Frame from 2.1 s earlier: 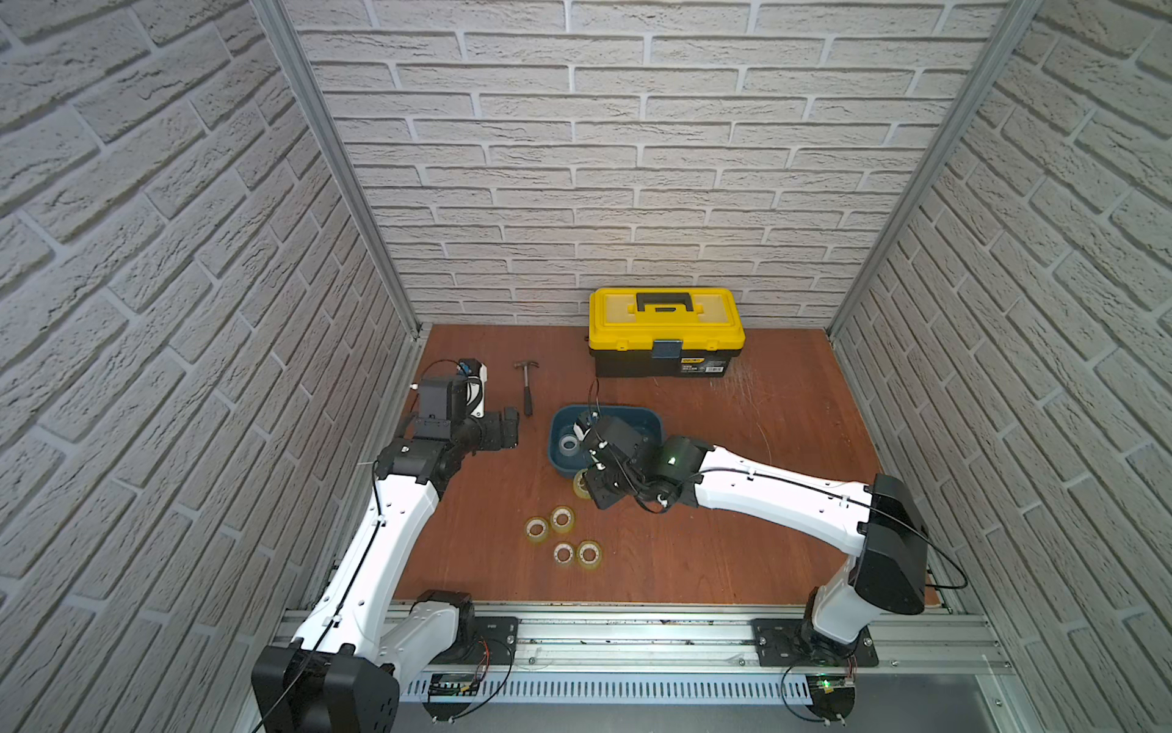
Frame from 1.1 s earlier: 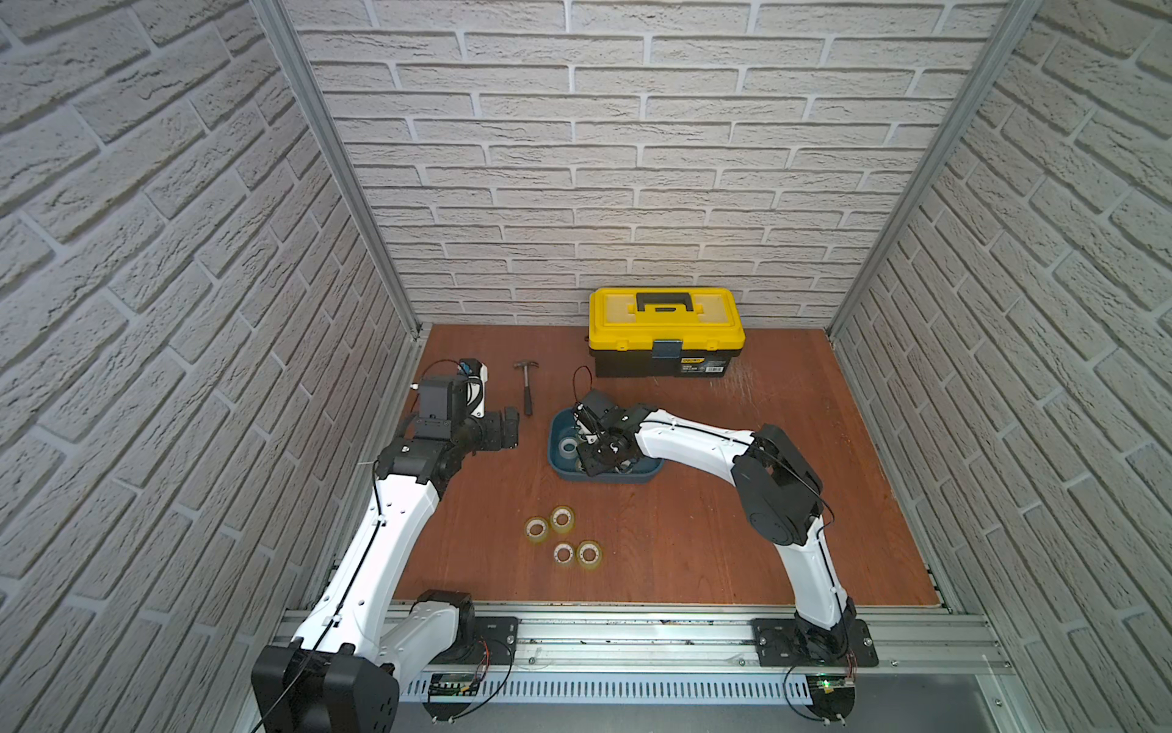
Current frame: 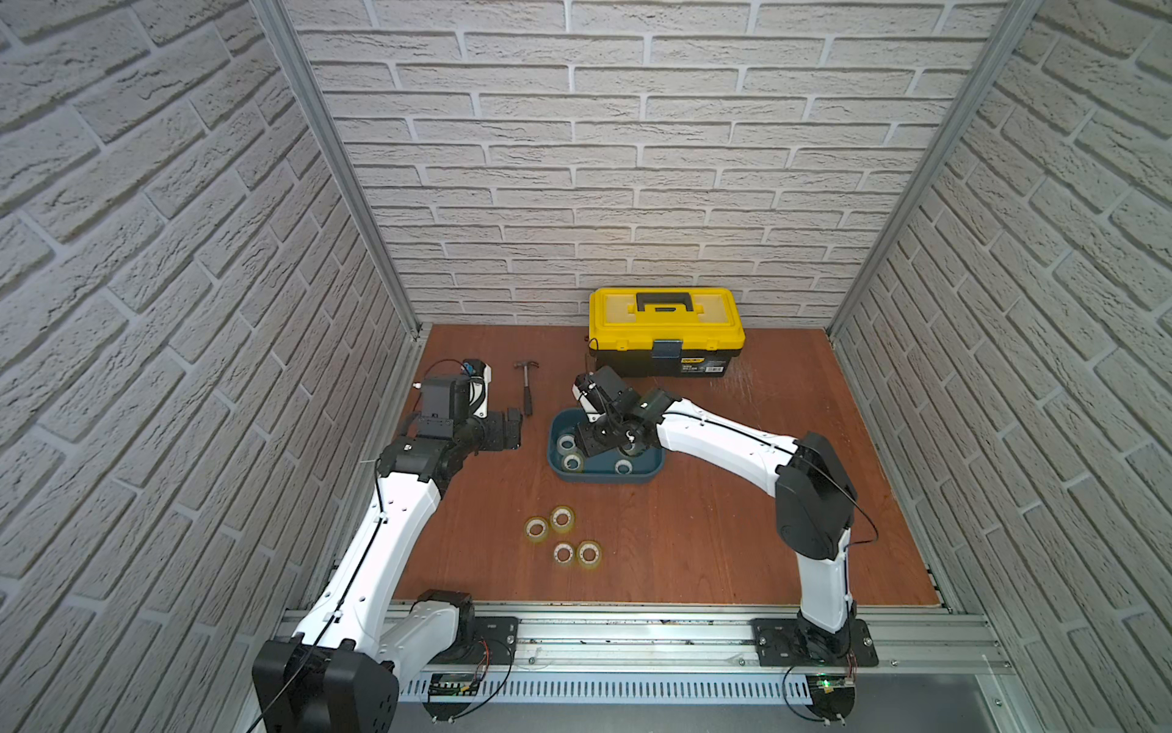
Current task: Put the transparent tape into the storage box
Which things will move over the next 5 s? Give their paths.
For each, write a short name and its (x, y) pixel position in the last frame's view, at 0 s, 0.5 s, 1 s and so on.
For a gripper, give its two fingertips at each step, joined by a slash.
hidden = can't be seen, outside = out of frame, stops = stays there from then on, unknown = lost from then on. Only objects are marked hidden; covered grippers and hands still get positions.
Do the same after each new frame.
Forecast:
transparent tape roll: (590, 553) (590, 553) (590, 553) (590, 553) (590, 553) (590, 552) (595, 477) (604, 450) stops
thin transparent tape roll: (623, 467) hidden hidden (623, 467) (623, 467) (623, 467) hidden (626, 466) (645, 461) stops
robot's right gripper: (577, 443)/(594, 435) (595, 470)/(610, 462) (602, 525)/(616, 515) (591, 553)/(604, 542) (589, 554)/(601, 544) (596, 550)/(600, 546) (594, 470)/(599, 467) (610, 453)/(614, 451) (608, 451)/(612, 449) (606, 446)/(620, 440) (628, 451)/(640, 446)

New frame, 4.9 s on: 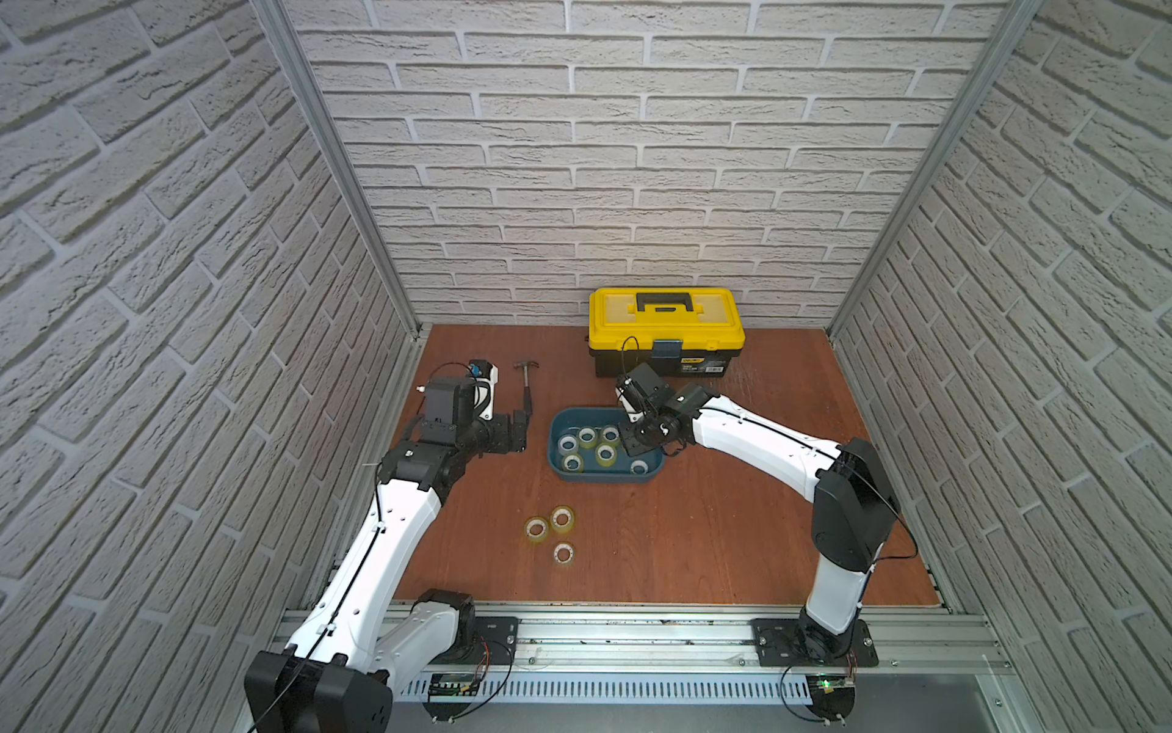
transparent tape roll: (562, 520) (562, 520) (562, 520) (562, 520) hidden hidden (582, 530) (584, 531) (584, 531) (584, 515) (597, 457)
robot's left gripper: (481, 416)/(528, 420) (492, 427)/(537, 428) (494, 441)/(538, 442) (475, 439)/(521, 434) (467, 434)/(514, 429) (466, 433)/(513, 428) (466, 433)/(513, 428) (466, 433)/(513, 428) (466, 433)/(513, 428) (472, 432)/(518, 428) (482, 413)/(528, 413)
robot's right gripper: (626, 442)/(638, 437) (617, 470)/(630, 464) (595, 524)/(608, 516) (567, 534)/(579, 526) (558, 522)/(571, 514) (561, 517)/(572, 510) (587, 524)/(598, 518) (589, 523)/(600, 517) (588, 528)/(596, 523) (592, 516)/(598, 513) (605, 435)/(611, 433)

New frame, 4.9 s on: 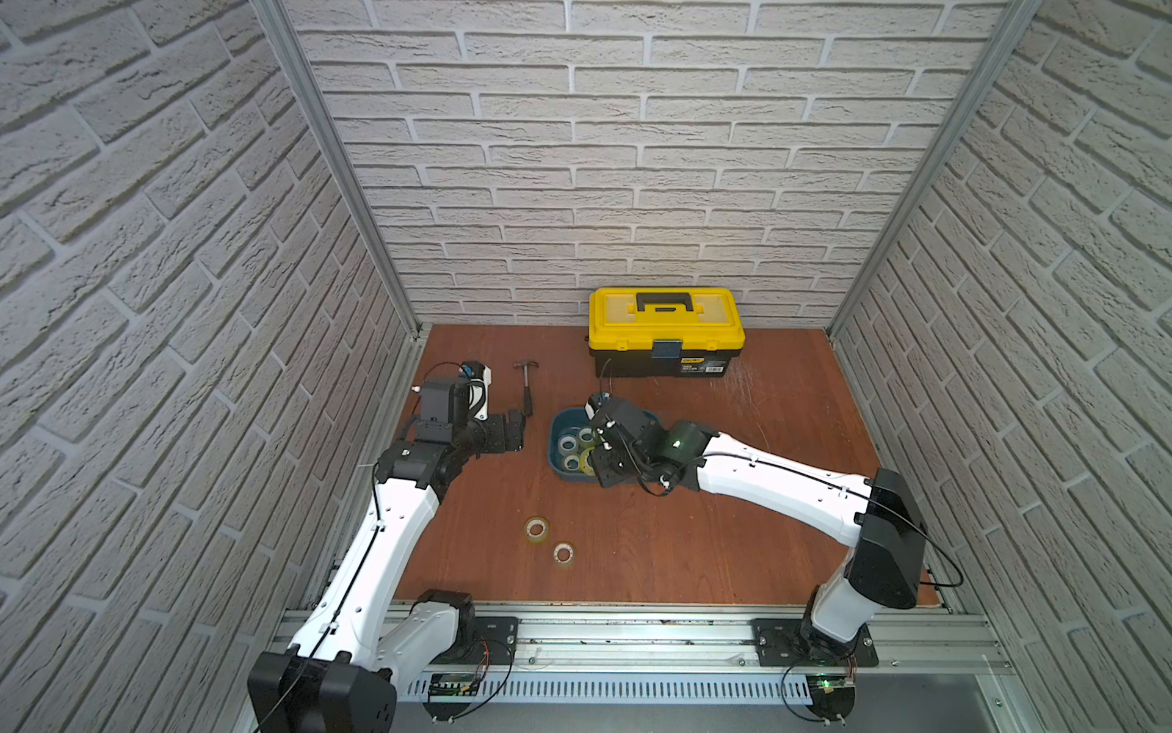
transparent tape roll: (590, 460) (616, 447) (632, 440) (632, 440) hidden (632, 440) (632, 440) (632, 440) (632, 440) (632, 440) hidden
transparent tape roll: (562, 553) (562, 553) (562, 553) (562, 553) (562, 553) (562, 553) (562, 553) (562, 553) (567, 521) (577, 477) (589, 439)
robot's left gripper: (478, 421)/(524, 420) (482, 410)/(529, 412) (483, 411)/(529, 413) (483, 411)/(529, 413) (474, 417)/(519, 413) (472, 418)/(517, 413) (472, 418)/(517, 413) (472, 416)/(517, 412) (480, 421)/(527, 420) (475, 442)/(525, 443) (472, 442)/(522, 444)
robot's right gripper: (598, 457)/(603, 454) (630, 435)/(635, 433) (634, 434)/(641, 432) (631, 427)/(645, 423) (617, 457)/(629, 453) (585, 531)/(596, 523) (559, 549)/(570, 540) (563, 555)/(574, 546) (572, 541)/(576, 537) (590, 464)/(594, 461) (592, 443)/(596, 442)

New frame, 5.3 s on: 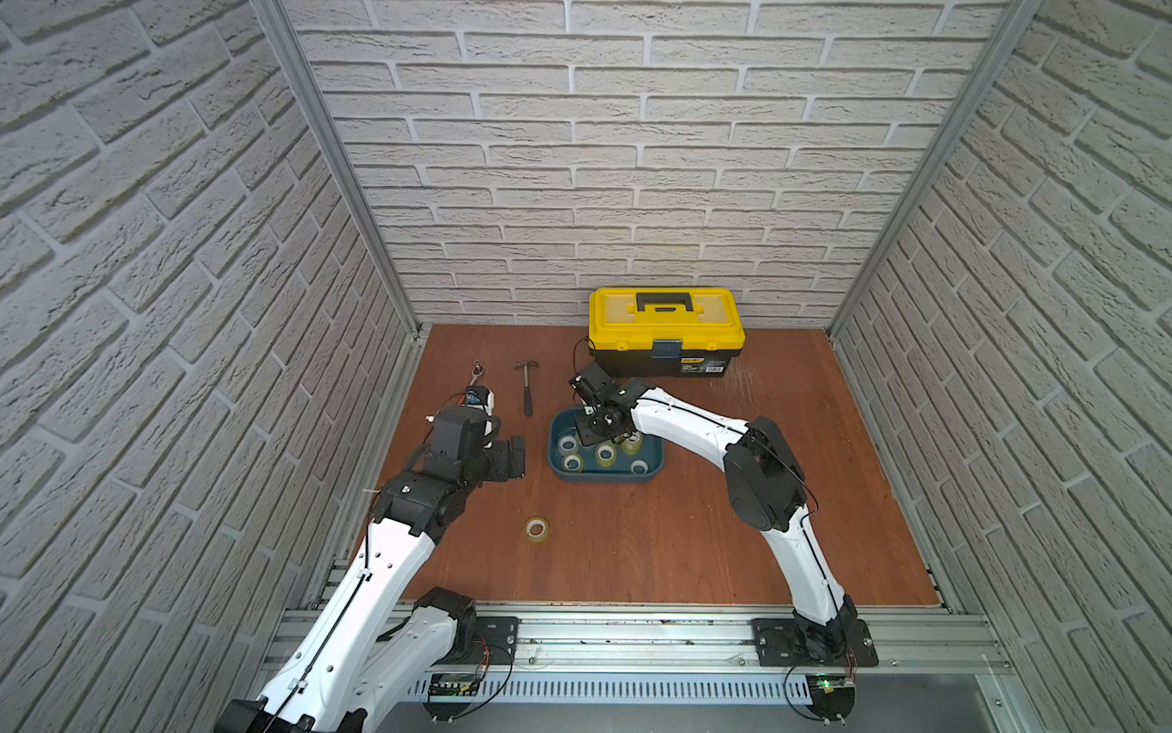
transparent tape roll: (537, 530) (537, 530) (537, 530) (537, 530) (537, 530) (537, 530) (552, 512) (582, 463) (611, 445) (606, 453) (606, 456)
robot's left gripper: (470, 442)/(521, 443) (472, 442)/(522, 443) (457, 441)/(504, 432) (456, 440)/(502, 430) (446, 441)/(493, 429) (442, 442)/(488, 427) (440, 441)/(485, 425) (454, 441)/(499, 428) stops
robot's right gripper: (589, 432)/(594, 430) (586, 433)/(602, 428) (596, 420)/(614, 415) (583, 491)/(598, 484) (557, 521)/(571, 514) (538, 530)/(551, 523) (548, 527)/(552, 524) (578, 454)/(583, 452) (617, 443)/(621, 442) (606, 454)/(620, 450) (612, 425)/(653, 412)

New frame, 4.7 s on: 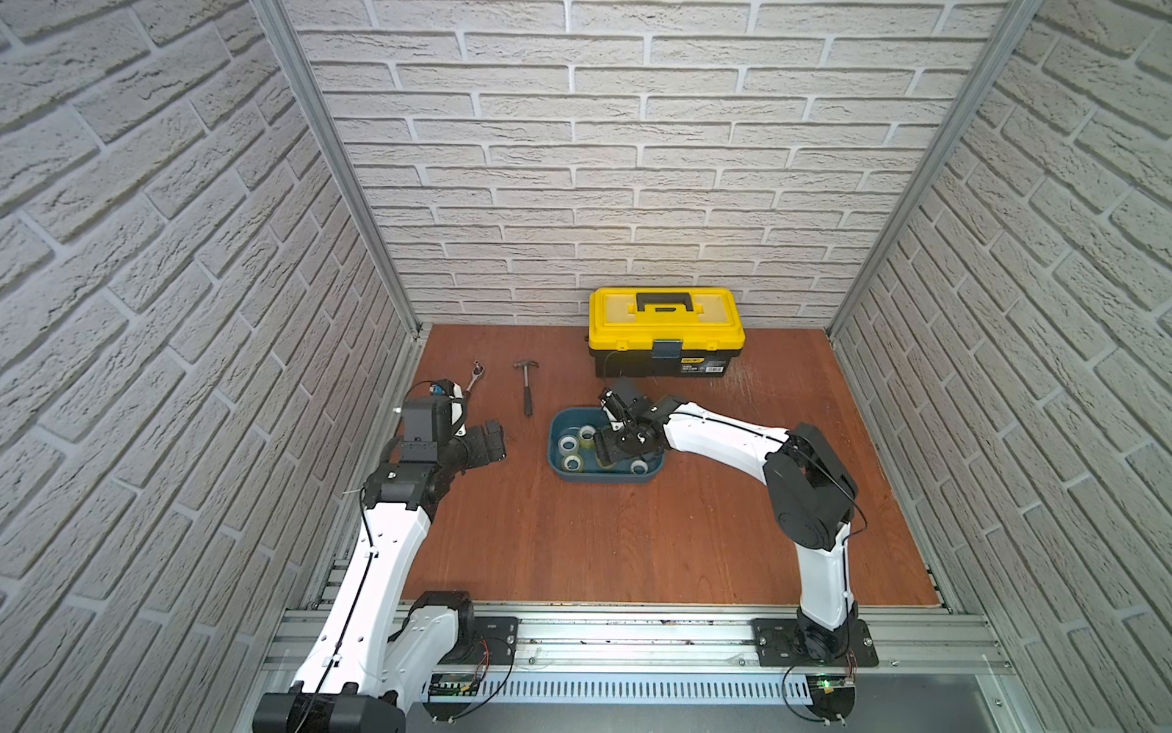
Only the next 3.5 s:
robot's left gripper: (455, 441)/(502, 431) (459, 426)/(510, 425) (422, 432)/(470, 423) (423, 440)/(469, 432) (434, 436)/(479, 432) stops
robot's right gripper: (599, 453)/(629, 443) (644, 416)/(690, 404) (741, 440)/(790, 434) (749, 435)/(794, 434) (751, 423)/(796, 424) stops

